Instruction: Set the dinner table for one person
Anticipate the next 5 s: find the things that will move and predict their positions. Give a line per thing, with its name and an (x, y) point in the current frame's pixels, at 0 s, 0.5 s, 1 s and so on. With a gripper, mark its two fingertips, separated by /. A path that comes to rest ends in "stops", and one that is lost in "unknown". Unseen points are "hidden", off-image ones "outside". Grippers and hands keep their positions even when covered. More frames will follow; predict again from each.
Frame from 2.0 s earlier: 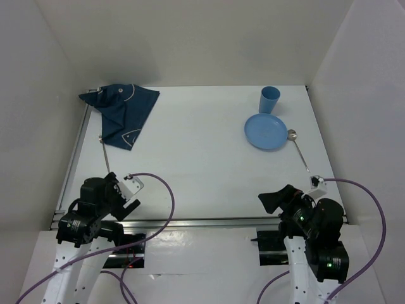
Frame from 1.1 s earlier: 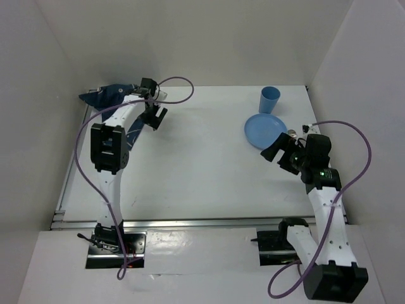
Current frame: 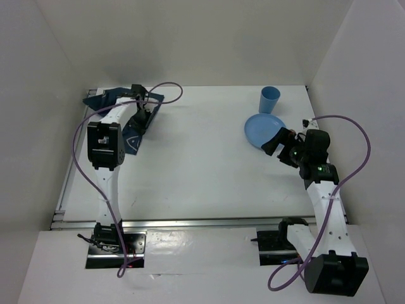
dark blue whale placemat: (128, 117) (176, 158) (177, 157) (178, 157) (179, 157) (181, 158) (179, 161) (183, 163) (195, 165) stops
robot's left gripper: (143, 135)/(143, 135) (174, 149)/(186, 160) (145, 145)/(160, 155) (146, 149)/(154, 154) (145, 154)/(145, 154) (122, 162)/(131, 167) (113, 178)/(126, 184) (116, 174)/(129, 179) (121, 173)/(134, 178) (116, 161)/(131, 167) (117, 158)/(132, 163)
robot's right gripper: (263, 146)/(280, 154) (254, 153)/(268, 161) (211, 176)/(229, 179) (188, 171)/(205, 171) (207, 168)/(207, 168) (229, 158)/(233, 159) (225, 180)/(241, 182) (238, 186)/(238, 186) (246, 192)/(246, 192) (240, 169)/(259, 177) (275, 143)/(287, 160)

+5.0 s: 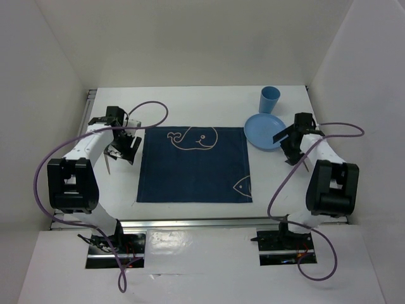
blue plate: (266, 132) (266, 132) (271, 122) (212, 156) (195, 171) stops
metal spoon: (298, 148) (298, 148) (298, 148) (298, 148) (298, 148) (298, 148) (298, 148) (298, 147) (289, 143) (271, 144) (252, 153)
robot's left gripper: (117, 158)/(132, 163) (119, 161)/(134, 165) (120, 162)/(135, 166) (121, 162)/(136, 166) (121, 161)/(135, 165) (120, 162)/(135, 165) (120, 148)/(135, 152) (119, 148)/(134, 152) (118, 149)/(133, 153) (114, 148)/(129, 152) (110, 148)/(126, 152)
robot's right gripper: (275, 143)/(286, 160) (275, 143)/(279, 150) (285, 140)/(285, 140) (225, 157)/(225, 157) (215, 170)/(215, 170) (209, 162)/(225, 163) (284, 146)/(301, 155) (290, 154)/(309, 161) (296, 154)/(296, 154) (240, 147)/(240, 147) (229, 174)/(229, 174)

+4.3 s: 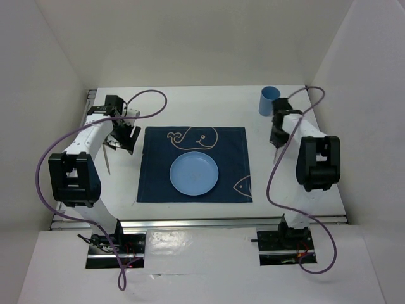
metal spoon: (278, 140) (260, 149) (241, 159) (228, 166) stops
metal fork: (104, 153) (104, 153) (104, 153) (104, 153) (104, 153) (106, 152) (113, 152) (133, 149) (152, 154) (156, 161) (156, 161)
robot's left gripper: (117, 149)/(132, 153) (111, 148)/(127, 151) (110, 148)/(126, 152) (96, 149)/(115, 152) (94, 154)/(111, 153) (105, 159)/(109, 158) (112, 160)/(112, 160) (120, 150)/(120, 150) (153, 160)/(153, 160) (155, 168)/(155, 168) (147, 168)/(158, 168)
robot's right gripper: (278, 146)/(278, 146) (230, 170)/(230, 170) (228, 173)/(229, 173) (223, 157)/(239, 158) (226, 137)/(244, 140) (225, 129)/(243, 132) (232, 134)/(249, 138) (236, 144)/(253, 148) (242, 148)/(259, 153) stops

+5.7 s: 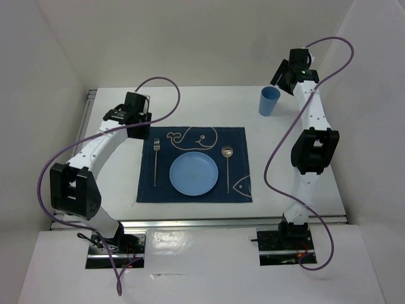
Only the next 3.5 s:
blue cup: (269, 101) (267, 101) (254, 105) (229, 118) (229, 124) stops
robot's left gripper: (132, 135)/(144, 136) (126, 139)/(138, 139) (125, 140)/(137, 140) (127, 141)/(138, 142) (127, 141)/(139, 142) (127, 141)/(139, 142) (120, 146)/(134, 147) (94, 148)/(110, 147)
robot's right gripper: (275, 84)/(289, 92) (276, 98)/(281, 101) (268, 101)/(268, 101) (239, 112)/(239, 112) (236, 119)/(239, 119) (228, 114)/(248, 114) (283, 143)/(302, 155) (274, 150)/(292, 162)

